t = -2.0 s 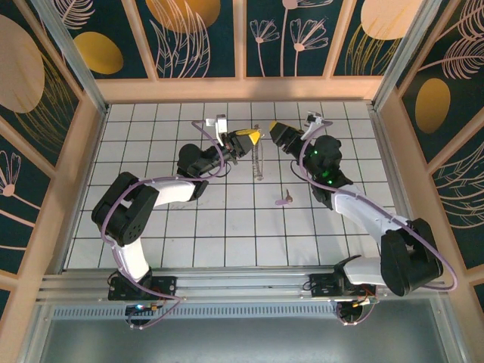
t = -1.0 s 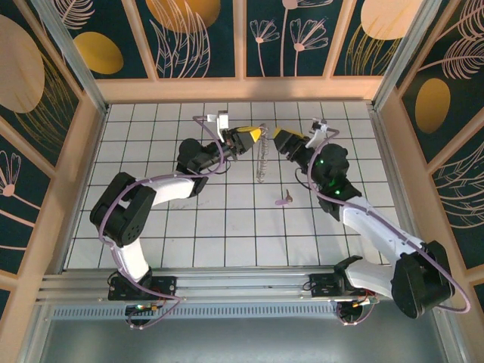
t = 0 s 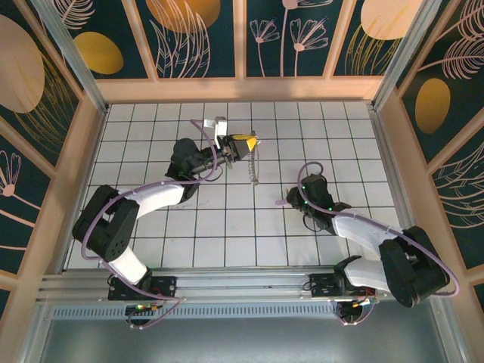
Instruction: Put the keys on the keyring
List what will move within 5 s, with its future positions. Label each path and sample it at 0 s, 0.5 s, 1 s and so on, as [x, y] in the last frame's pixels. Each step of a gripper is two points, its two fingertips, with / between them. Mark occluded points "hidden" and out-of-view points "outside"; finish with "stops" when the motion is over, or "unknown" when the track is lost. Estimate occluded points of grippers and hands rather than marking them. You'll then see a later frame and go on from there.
large metal keyring: [253, 158] [256, 162] [255, 161] [253, 160] [253, 161] [257, 163] [261, 159] [265, 155] [266, 158] stops
key with pink tag: [285, 199] [285, 199] [285, 199] [284, 200] [283, 200] [292, 183] [293, 158] [288, 146] [282, 146] [277, 147] [278, 146]
second key with pink tag: [257, 151] [257, 152] [257, 151] [256, 150] [256, 151] [259, 152] [263, 149] [268, 144] [268, 146] [270, 150] [271, 150]
robot's left gripper: [255, 139]/[255, 139] [254, 139]/[254, 140] [254, 140]/[254, 140] [254, 140]/[254, 140] [254, 140]/[254, 140] [256, 141]/[256, 141] [261, 138]/[261, 138] [265, 133]/[265, 133] [267, 135]/[267, 135] [270, 138]/[270, 138] [271, 140]/[271, 140]
robot's right gripper: [292, 194]/[300, 198] [289, 196]/[295, 199] [289, 196]/[293, 199] [289, 199]/[292, 201] [290, 199]/[290, 199] [293, 176]/[293, 176] [298, 151]/[298, 151] [292, 138]/[292, 138] [286, 137]/[286, 136] [280, 136]/[280, 136] [282, 136]/[282, 136]

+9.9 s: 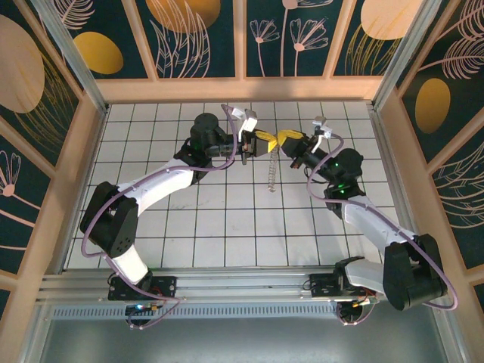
robot's right gripper: [280, 133]/[280, 133] [288, 135]/[288, 135] [289, 137]/[290, 137] [284, 139]/[284, 139] [283, 138]/[283, 137] [285, 136]/[285, 136] [284, 136]/[284, 136] [286, 137]/[287, 137] [287, 142]/[288, 141] [286, 134]/[287, 134] [287, 134]/[287, 134]

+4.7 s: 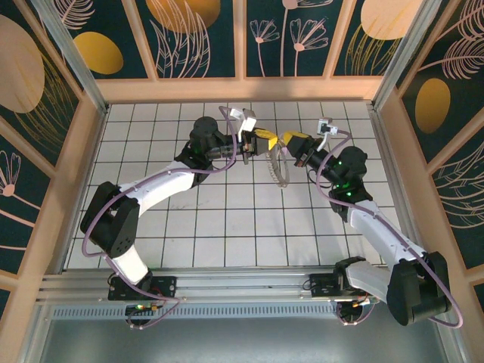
large metal keyring: [278, 161] [276, 161] [275, 160] [274, 159] [274, 158] [274, 158] [274, 158] [274, 155] [273, 151] [265, 148] [259, 150]
key with pink tag: [284, 147] [282, 147] [280, 147] [278, 147] [279, 146] [279, 144] [278, 143] [278, 141] [277, 138] [273, 136] [268, 138]
second key with pink tag: [278, 150] [278, 149] [277, 149] [277, 148] [277, 146] [277, 145] [277, 145] [277, 142] [276, 138] [272, 137] [267, 140]
robot's left gripper: [276, 138]/[276, 138] [276, 137]/[276, 137] [275, 138]/[275, 138] [275, 136]/[276, 136] [275, 134]/[275, 134] [275, 132]/[275, 132] [276, 132]/[276, 132] [274, 131]/[274, 131] [266, 126]/[269, 132] [250, 117]/[256, 126] [256, 121]/[259, 130]
robot's right gripper: [286, 133]/[286, 133] [287, 135]/[287, 135] [285, 140]/[285, 140] [283, 142]/[287, 142] [296, 134]/[302, 131] [286, 136]/[290, 130] [280, 137]/[283, 133] [279, 133]/[279, 133] [280, 129]/[280, 129] [275, 123]/[275, 123] [270, 127]/[270, 127]

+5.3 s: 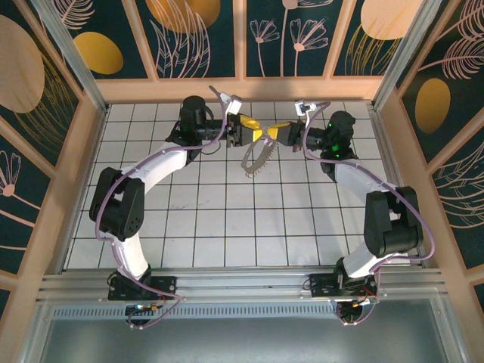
robot's left gripper: [259, 125]/[261, 132] [261, 127]/[261, 131] [261, 132]/[261, 132] [262, 133]/[262, 133] [261, 129]/[261, 129] [262, 130]/[262, 130] [262, 132]/[262, 132] [260, 132]/[260, 132] [251, 127]/[251, 127] [255, 127]/[255, 127] [256, 127]/[256, 127]
robot's right gripper: [269, 130]/[269, 130] [263, 132]/[264, 132] [263, 132]/[263, 132] [267, 132]/[269, 129] [267, 136]/[269, 132] [266, 137]/[266, 136] [266, 140]/[266, 140] [261, 144]/[262, 142] [276, 138]/[280, 135] [265, 127]/[268, 124] [262, 128]/[264, 125]

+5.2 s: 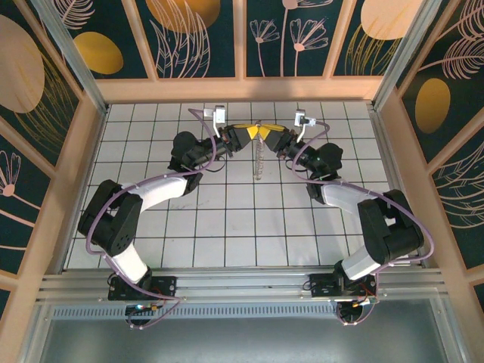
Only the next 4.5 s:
robot's left gripper: [257, 128]/[257, 128] [257, 127]/[257, 127] [254, 121]/[258, 125] [245, 106]/[250, 111] [252, 120]/[254, 123] [252, 121]/[255, 124] [254, 121]/[256, 123] [257, 123]/[257, 124] stops
robot's right gripper: [262, 128]/[263, 126] [262, 125]/[262, 125] [264, 125]/[264, 125] [264, 121]/[264, 121] [262, 123]/[262, 123] [261, 121]/[261, 121] [260, 122]/[260, 122] [260, 122]/[260, 122] [266, 122]/[267, 120] [271, 132]/[273, 129]

